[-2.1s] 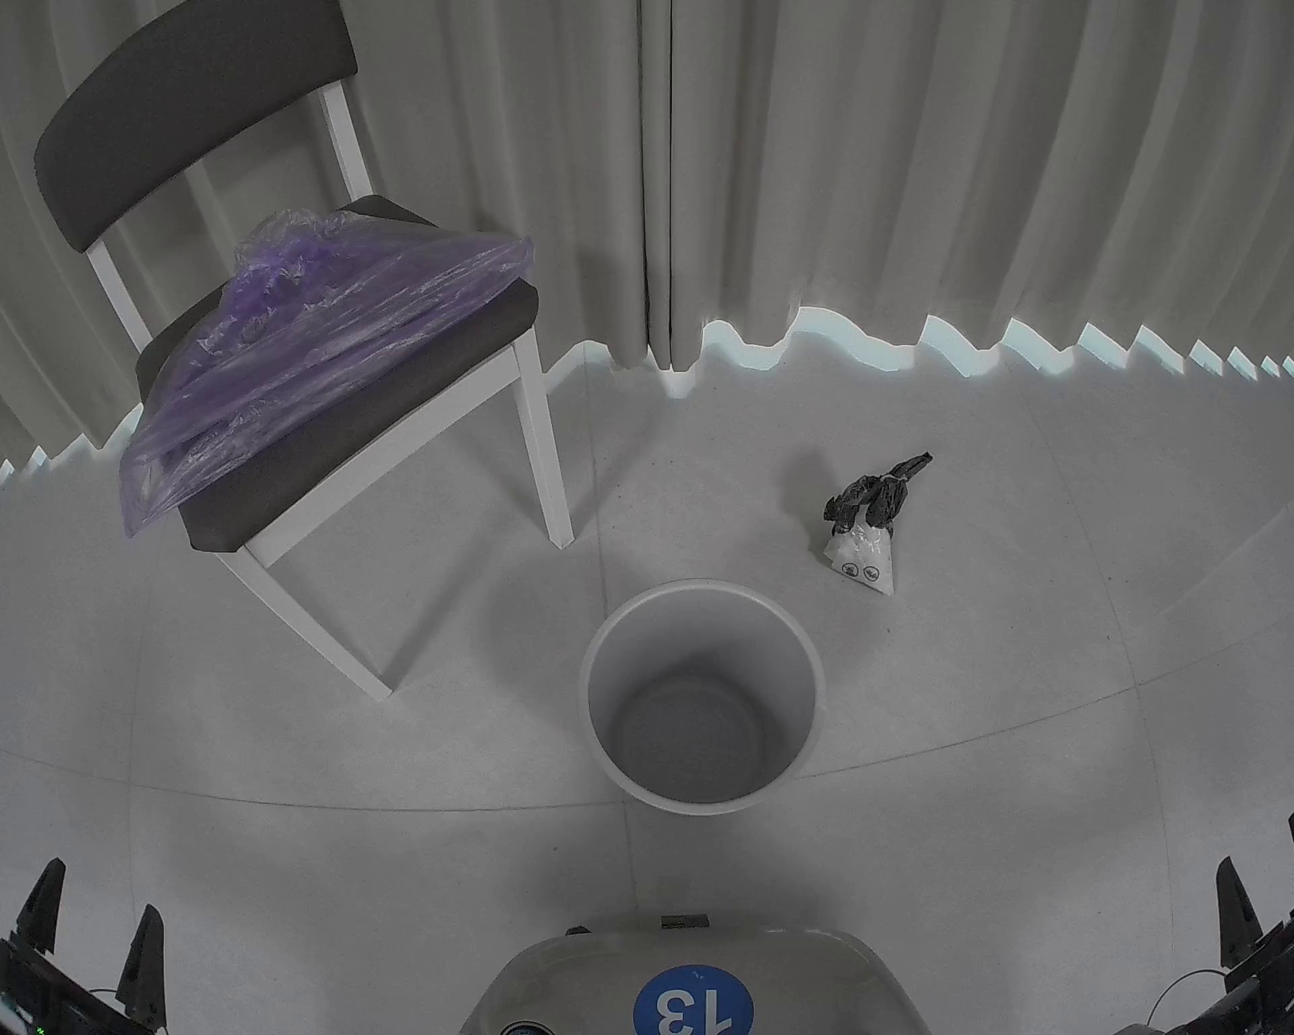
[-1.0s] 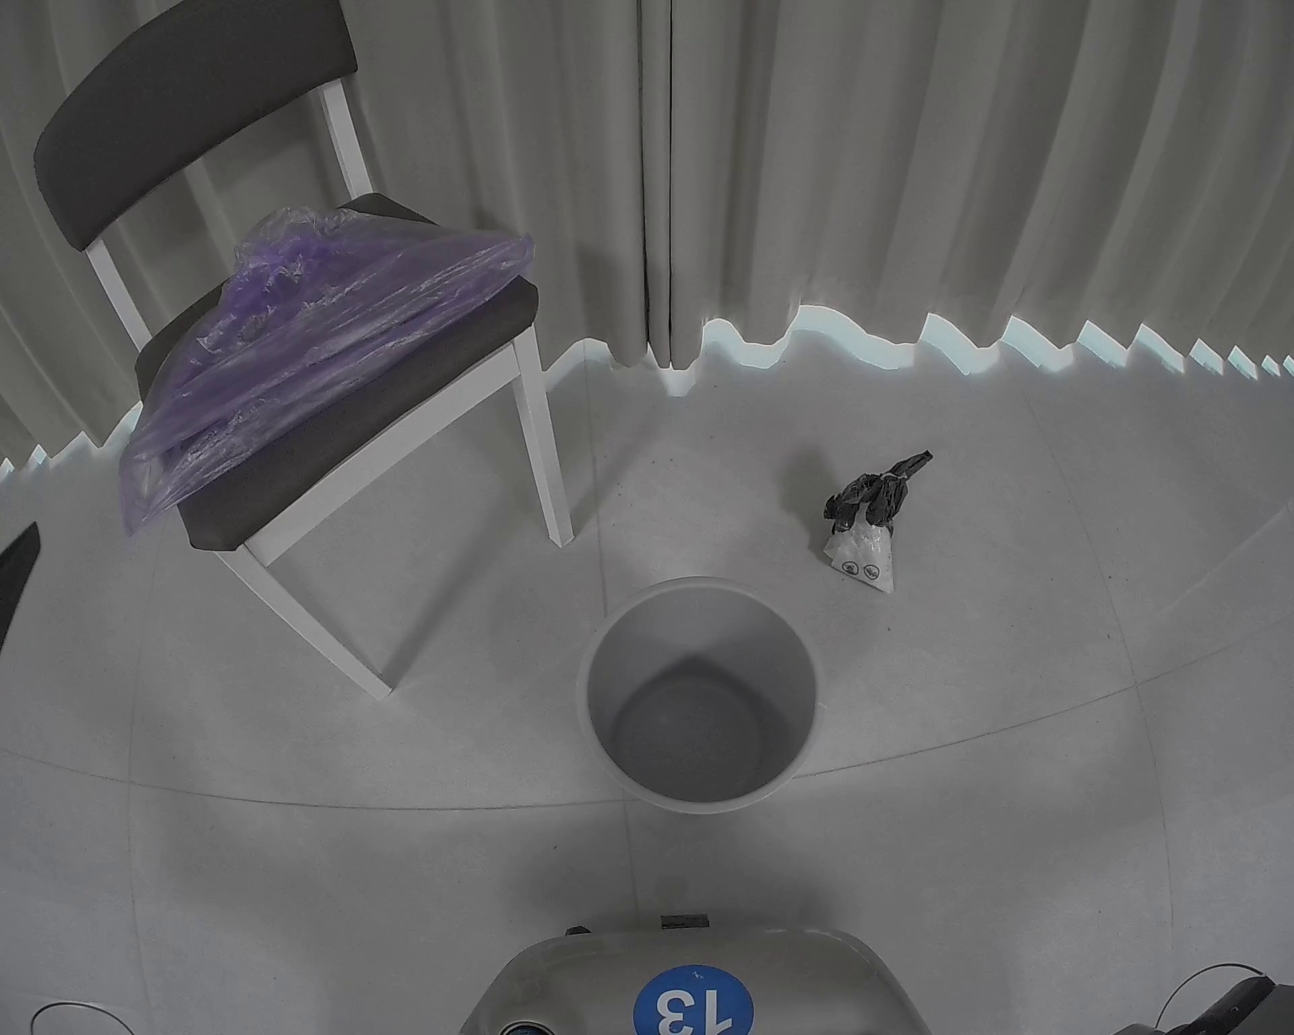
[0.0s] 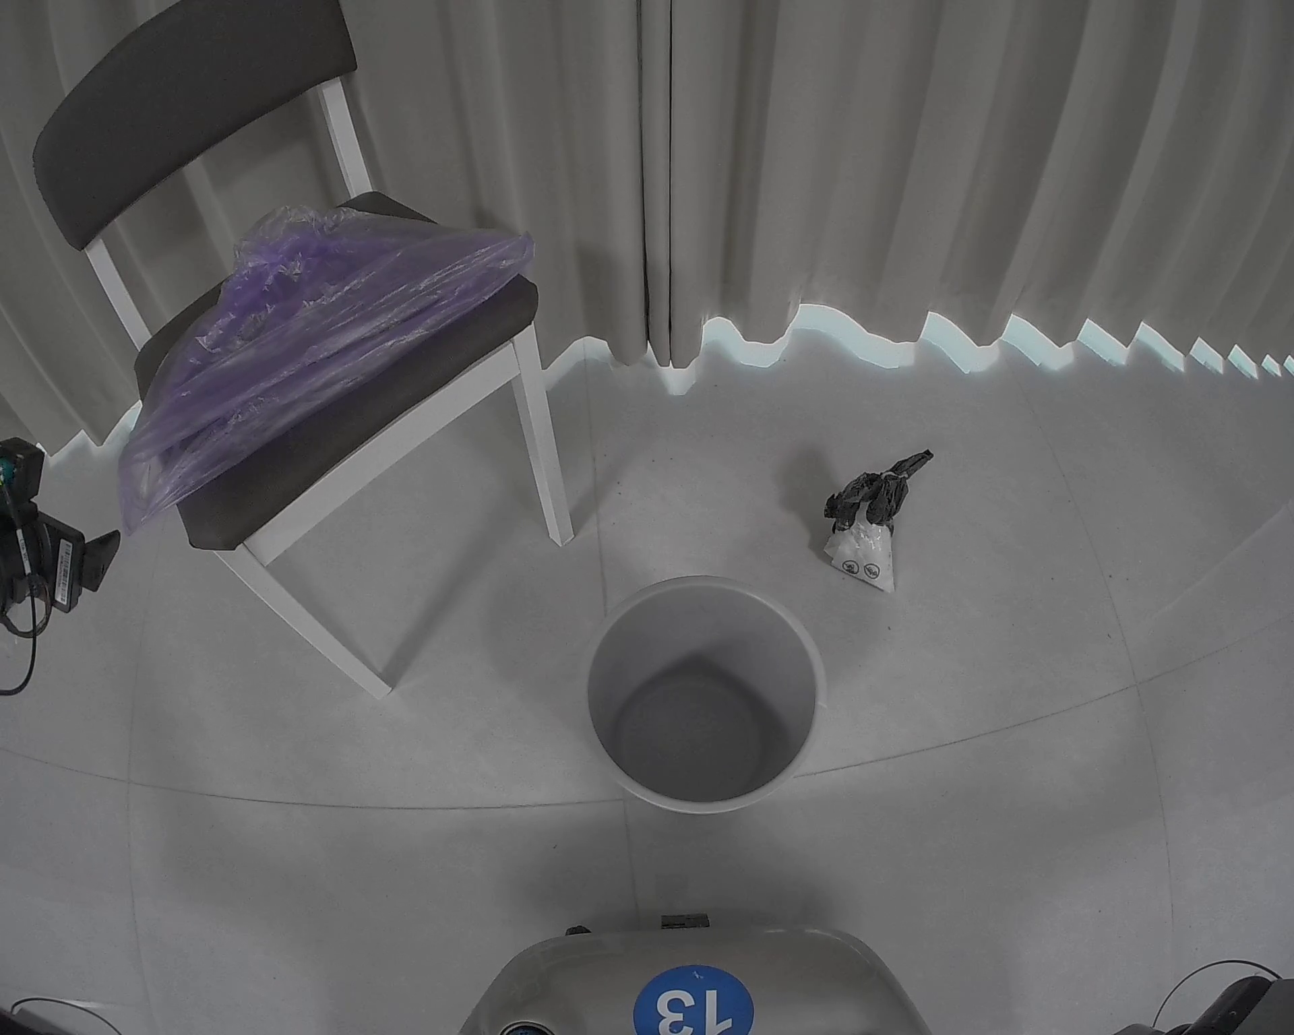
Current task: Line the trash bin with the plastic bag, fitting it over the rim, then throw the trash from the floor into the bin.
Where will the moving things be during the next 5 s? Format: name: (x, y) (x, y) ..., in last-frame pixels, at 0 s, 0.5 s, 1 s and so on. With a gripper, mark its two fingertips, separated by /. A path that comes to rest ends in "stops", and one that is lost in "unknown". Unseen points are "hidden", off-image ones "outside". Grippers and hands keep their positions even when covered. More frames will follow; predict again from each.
purple plastic bag: (307, 336) (307, 336) (307, 336) (307, 336) (307, 336) (305, 336) (305, 336) (305, 334) (305, 323) (307, 301) (300, 294)
robot's left gripper: (34, 498)/(117, 542) (63, 476)/(141, 523) (72, 453)/(147, 498) (80, 447)/(154, 490) (81, 439)/(155, 482) (116, 460)/(120, 462) (117, 455)/(121, 457) (104, 429)/(108, 431) (103, 355)/(107, 357) (107, 236)/(112, 237) (135, 102)/(140, 102)
robot's right gripper: outside outside outside outside outside outside outside outside (1274, 220)/outside (1136, 314)/(1192, 356) (1072, 370)/(1136, 398)

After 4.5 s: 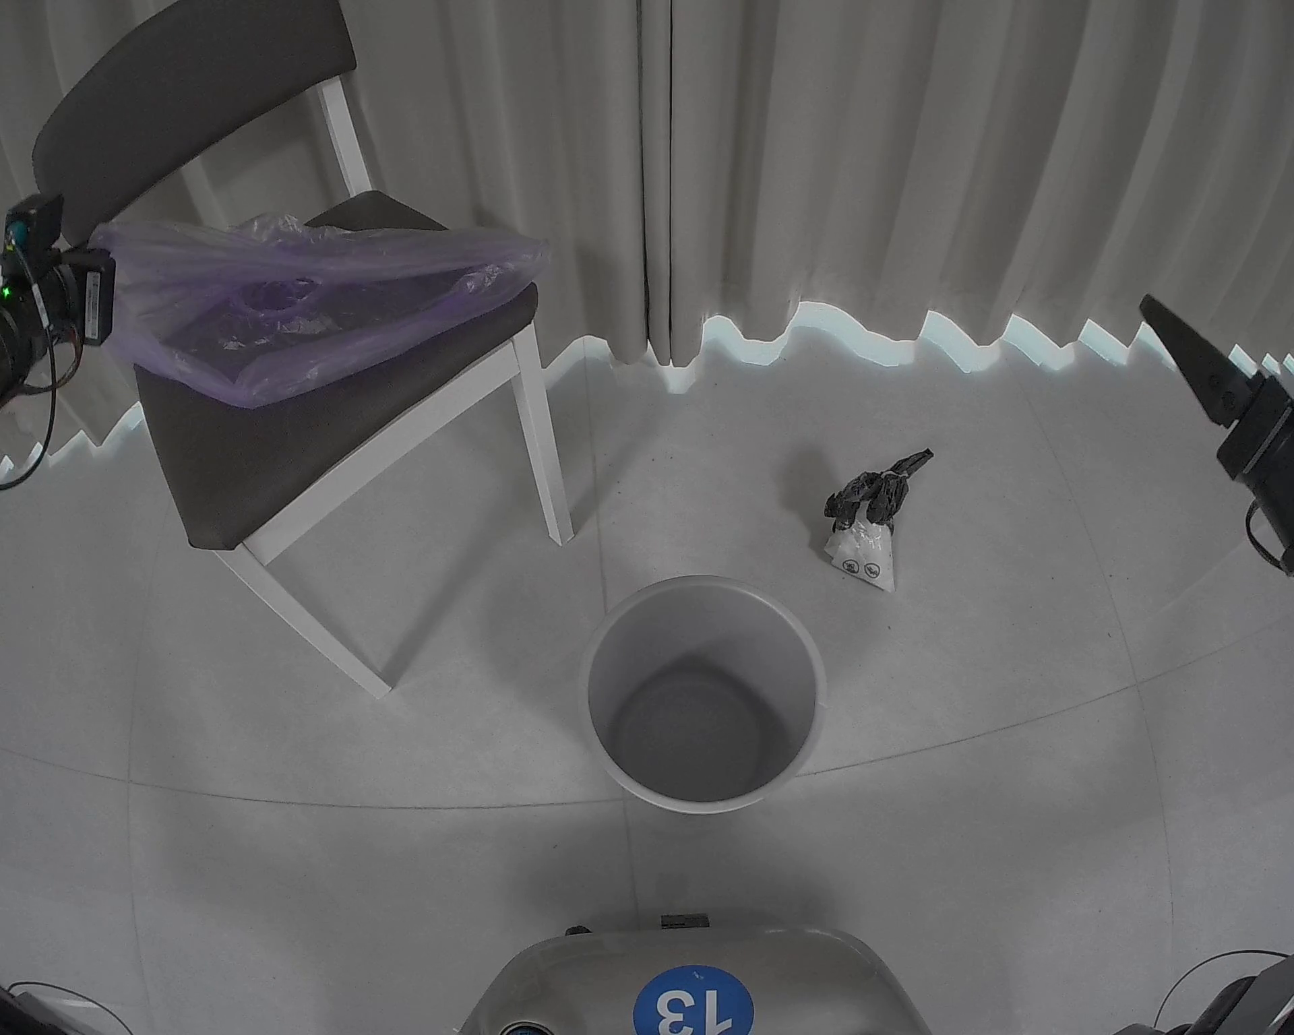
purple plastic bag: (307, 301) (300, 294) (293, 287) (301, 306) (333, 283) (336, 240) (317, 229) (294, 250) (274, 270) (269, 267) (271, 257)
robot's left gripper: (107, 236)/(112, 237) (135, 102)/(140, 102) outside outside outside outside outside stops
robot's right gripper: (1136, 314)/(1192, 356) (1072, 370)/(1136, 398) (1016, 402)/(1086, 422) (882, 514)/(973, 510) (730, 639)/(848, 597) (626, 541)/(768, 537) (558, 433)/(701, 478) (519, 469)/(659, 506) (492, 475)/(627, 512) (468, 480)/(596, 515) (460, 472)/(583, 508)

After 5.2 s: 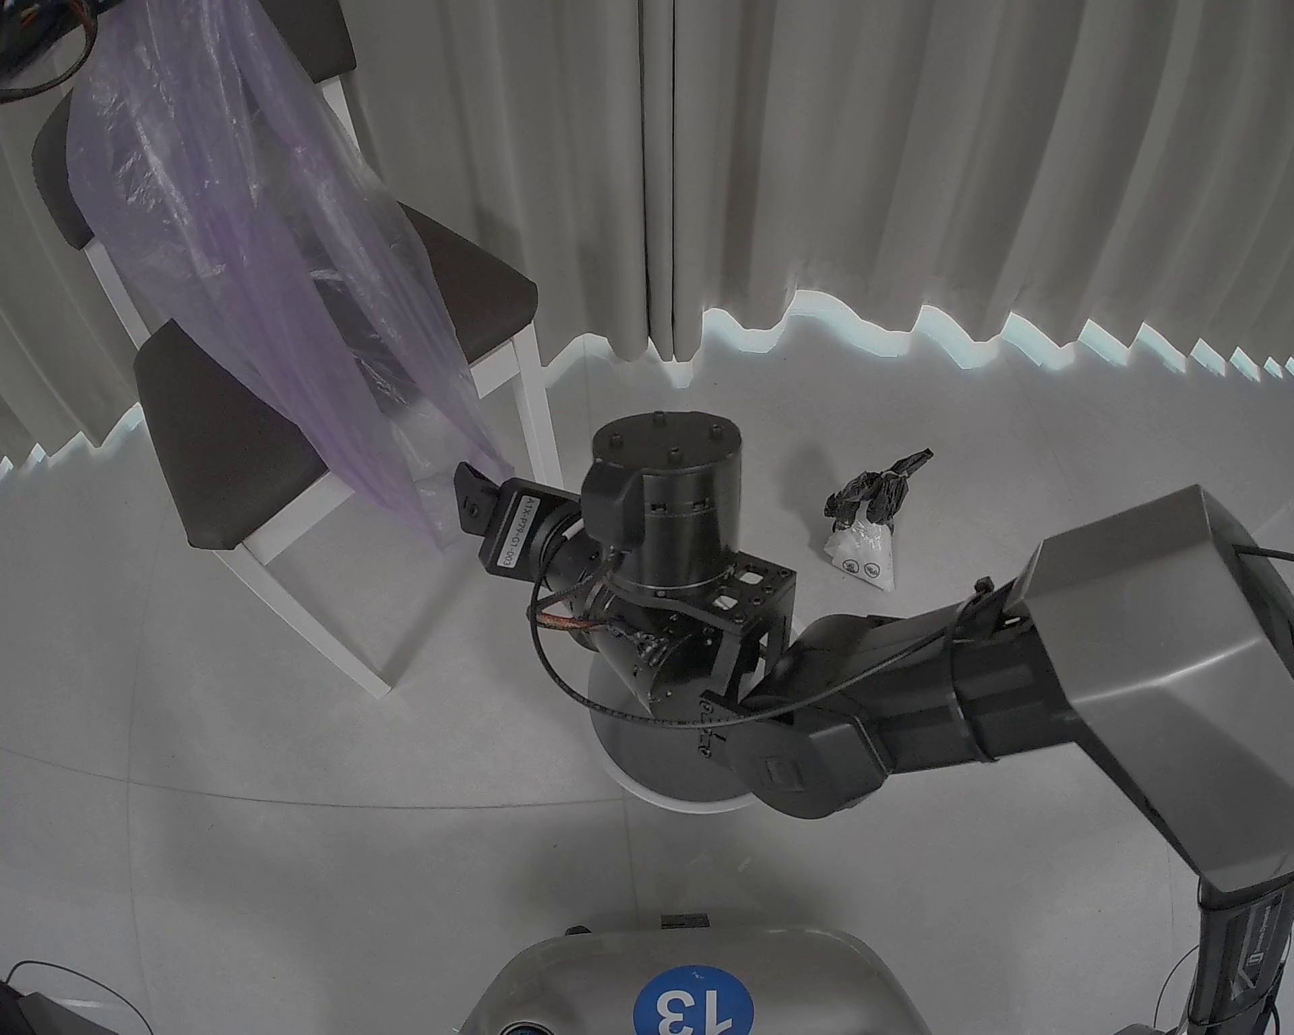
purple plastic bag: (273, 253) (285, 245) (303, 252) (361, 335) (490, 481) (592, 586) (646, 619) (676, 600) (681, 619) (698, 634) (736, 645)
robot's left gripper: outside outside outside (164, 69)/(170, 68) (162, 287)/(167, 287) (215, 469)/(220, 470) (280, 523)/(285, 525) (333, 532)/(338, 534) (414, 515)/(420, 516) (506, 530)/(512, 531) (571, 513)/(576, 513)
robot's right gripper: (469, 477)/(583, 511) (529, 487)/(535, 488) (547, 483)/(553, 485) (692, 498)/(699, 500) (896, 587)/(902, 588) (1010, 620)/(1014, 620) (1027, 618)/(1031, 618) (1023, 598)/(1026, 598) (963, 657)/(966, 656) (936, 686)/(940, 686) (942, 703)/(945, 703)

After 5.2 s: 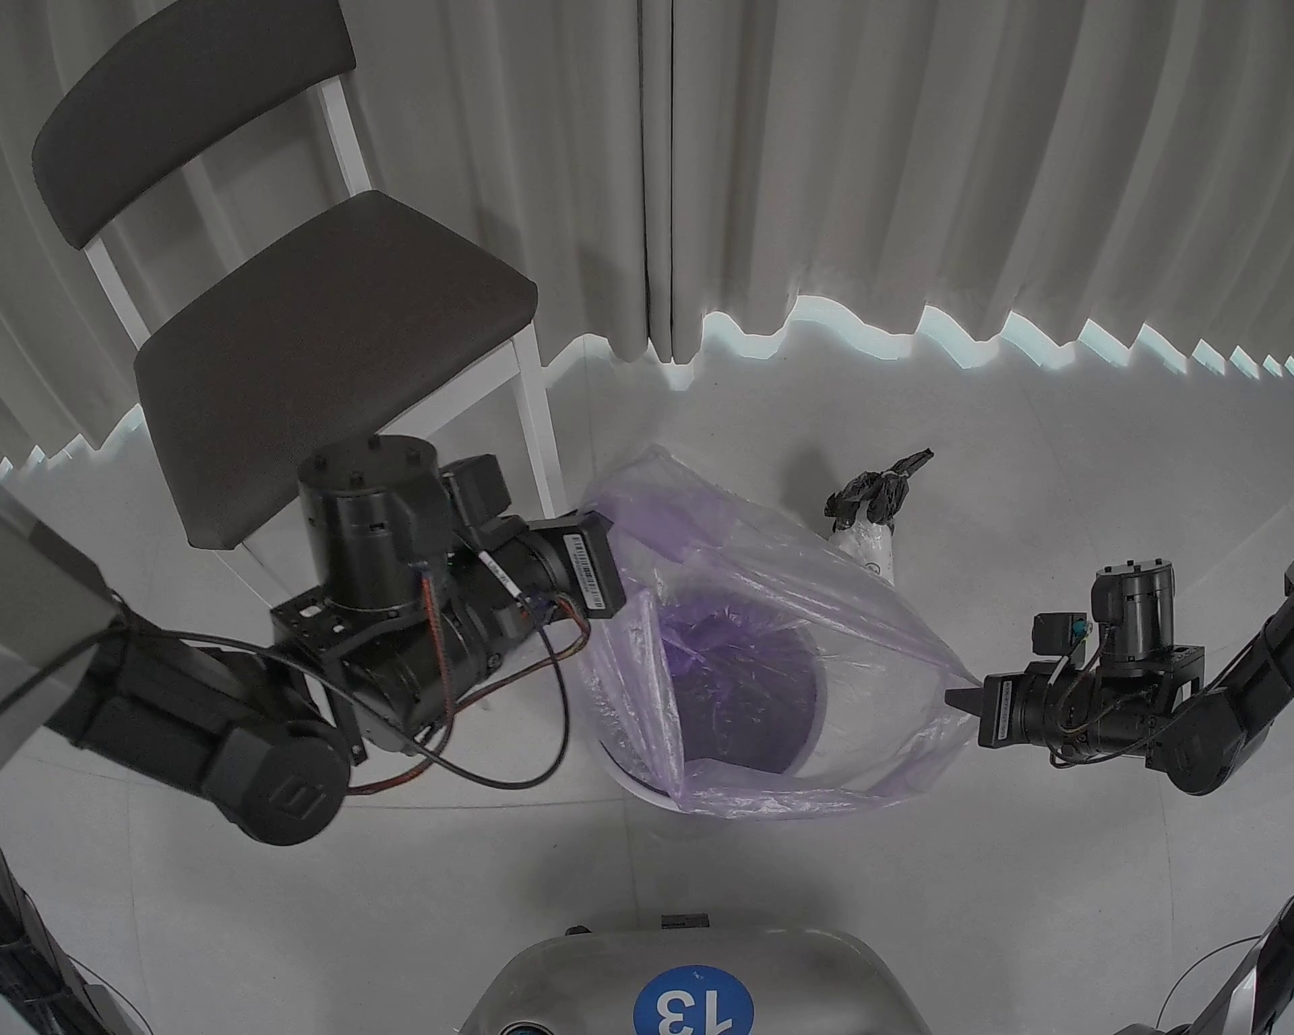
purple plastic bag: (754, 649) (760, 663) (723, 666) (694, 667) (667, 667) (659, 661) (661, 665) (699, 678) (737, 690) (736, 691) (708, 683)
robot's left gripper: (614, 520)/(620, 520) (617, 542)/(622, 541) (564, 563)/(569, 562) (545, 542)/(549, 541) (544, 541)/(548, 540) (555, 544)/(559, 542) (566, 551)/(570, 550) (635, 555)/(640, 555) (768, 577)/(773, 577) (714, 600)/(718, 600) (638, 591)/(642, 590)
robot's right gripper: (949, 702)/(952, 702) (932, 712)/(936, 711) (855, 687)/(859, 687) (762, 707)/(765, 708) (707, 729)/(711, 729) (656, 708)/(661, 707) (666, 715)/(670, 715) (786, 708)/(790, 708) (831, 725)/(836, 725) (836, 730)/(840, 730) (824, 730)/(828, 730)

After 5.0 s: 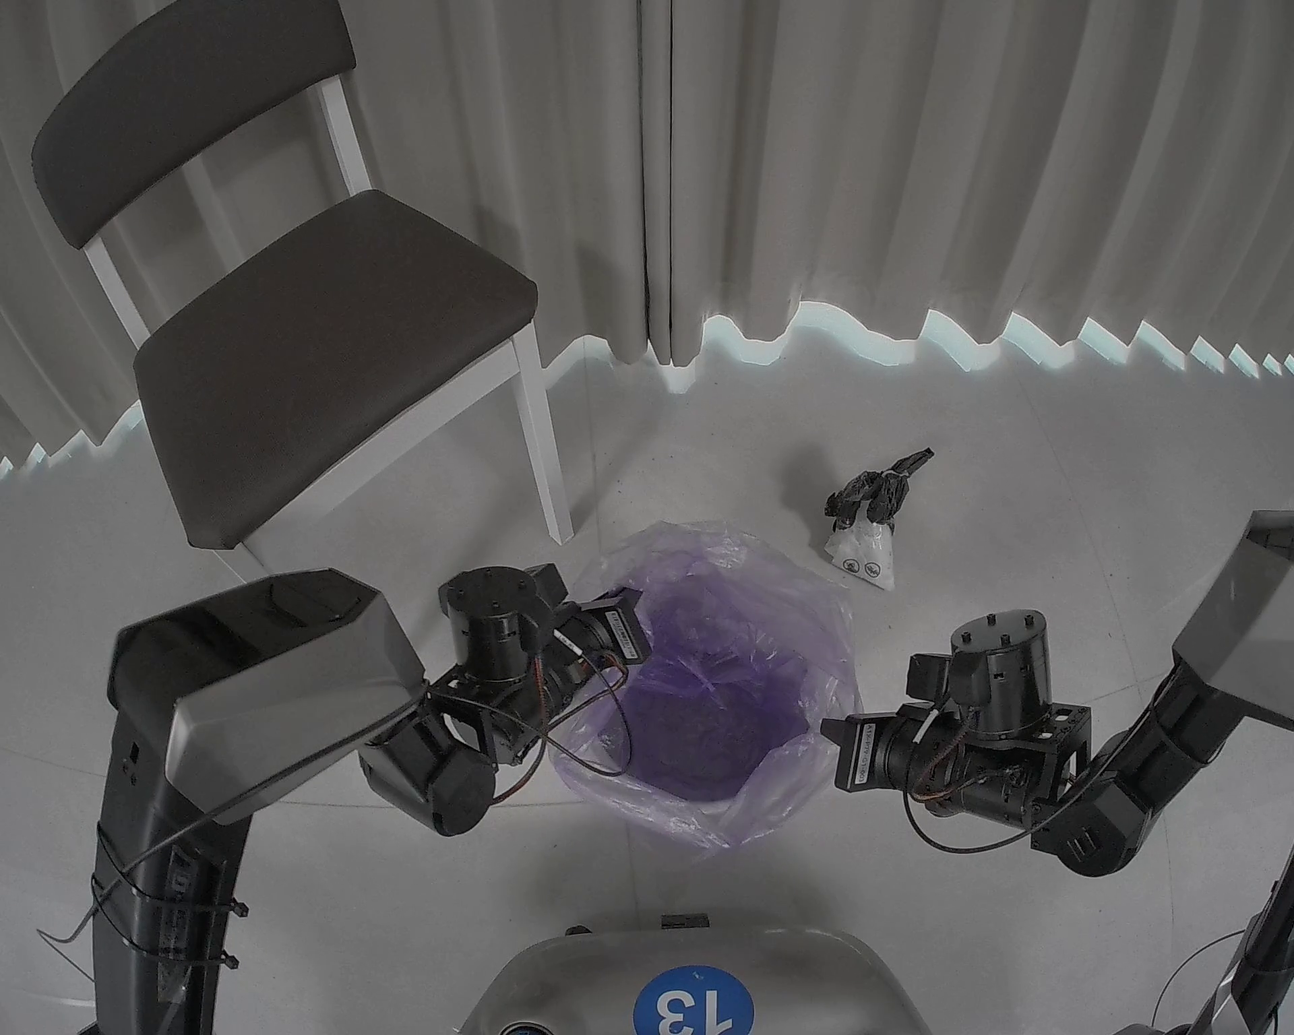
purple plastic bag: (708, 683) (700, 681) (692, 683) (728, 697) (756, 693) (748, 699) (755, 715) (739, 702) (718, 683) (706, 669) (702, 667)
robot's left gripper: (638, 591)/(642, 590) (591, 580)/(595, 580) (587, 592)/(592, 592) (690, 553)/(695, 553) (742, 592)/(746, 592) (717, 629)/(721, 628) (748, 660)/(752, 660) (696, 640)/(700, 639) (648, 593)/(651, 591) (600, 582)/(603, 580) (578, 579)/(581, 578)
robot's right gripper: (824, 730)/(828, 730) (794, 729)/(798, 729) (769, 720)/(773, 720) (841, 798)/(845, 796) (866, 791)/(870, 789) (838, 787)/(843, 786) (837, 784)/(841, 782) (831, 775)/(836, 774) (830, 767)/(834, 766) (836, 723)/(840, 722) (802, 670)/(806, 670)

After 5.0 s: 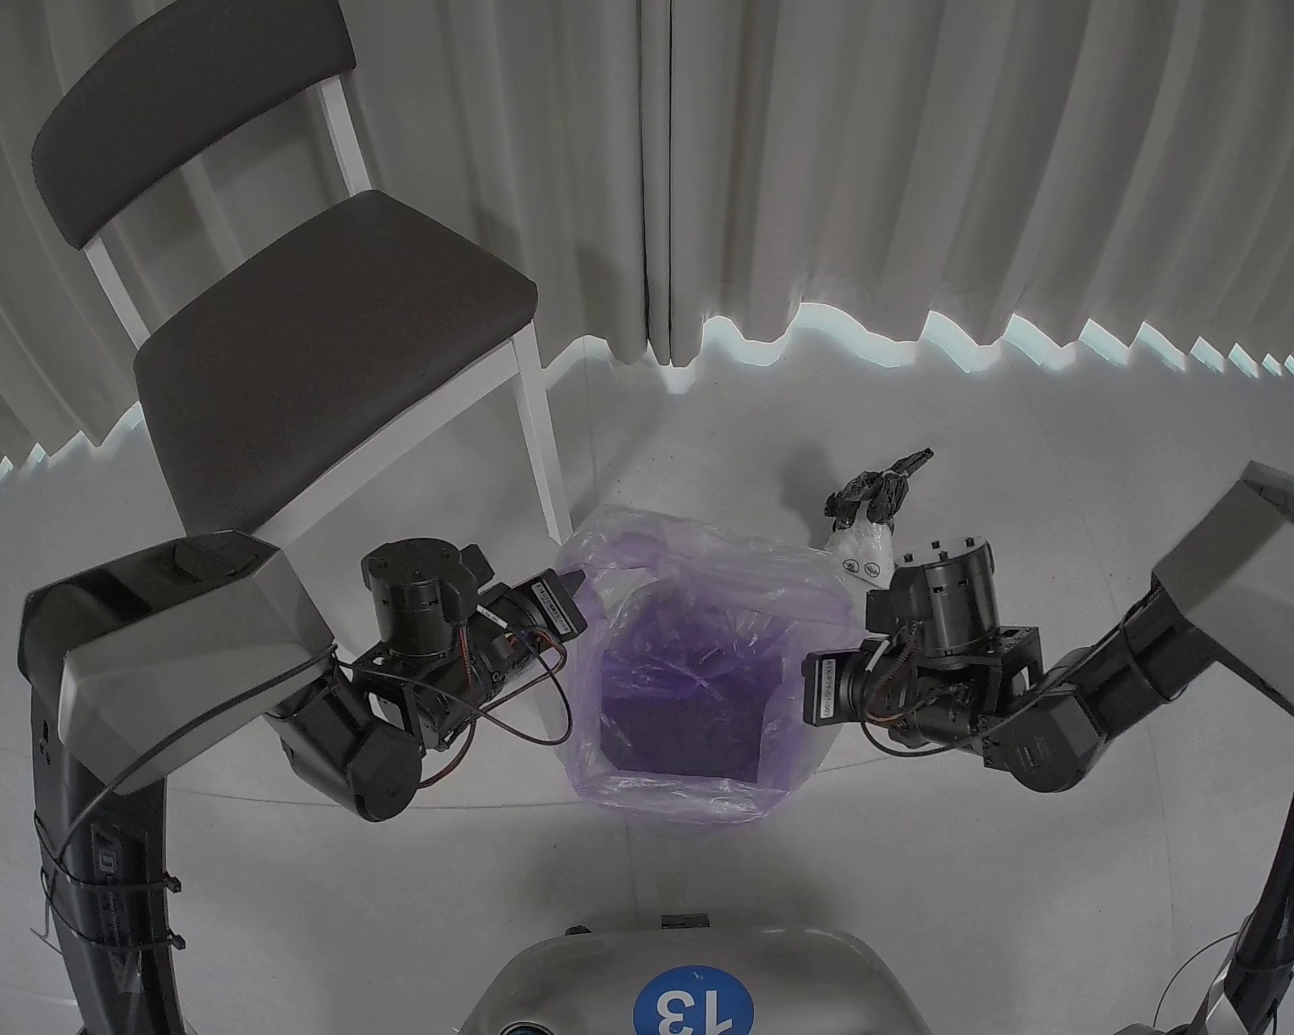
purple plastic bag: (702, 667) (696, 669) (700, 678) (700, 679) (715, 678) (747, 687) (755, 692) (757, 695) (761, 702) (754, 700) (746, 691)
robot's left gripper: (578, 579)/(581, 578) (575, 590)/(579, 589) (566, 634)/(570, 633) (522, 611)/(526, 611) (591, 590)/(595, 589) (683, 600)/(687, 599) (710, 658)/(713, 657) (735, 675)/(739, 674) (753, 690)/(756, 689) (744, 691)/(748, 690) (719, 674)/(723, 673)
robot's right gripper: (802, 670)/(806, 670) (779, 669)/(783, 669) (823, 682)/(827, 682) (847, 687)/(851, 686) (874, 695)/(879, 695) (910, 714)/(914, 714) (888, 715)/(892, 714) (881, 716)/(885, 715) (870, 719)/(874, 719) (866, 714)/(870, 714) (859, 709)/(864, 708)

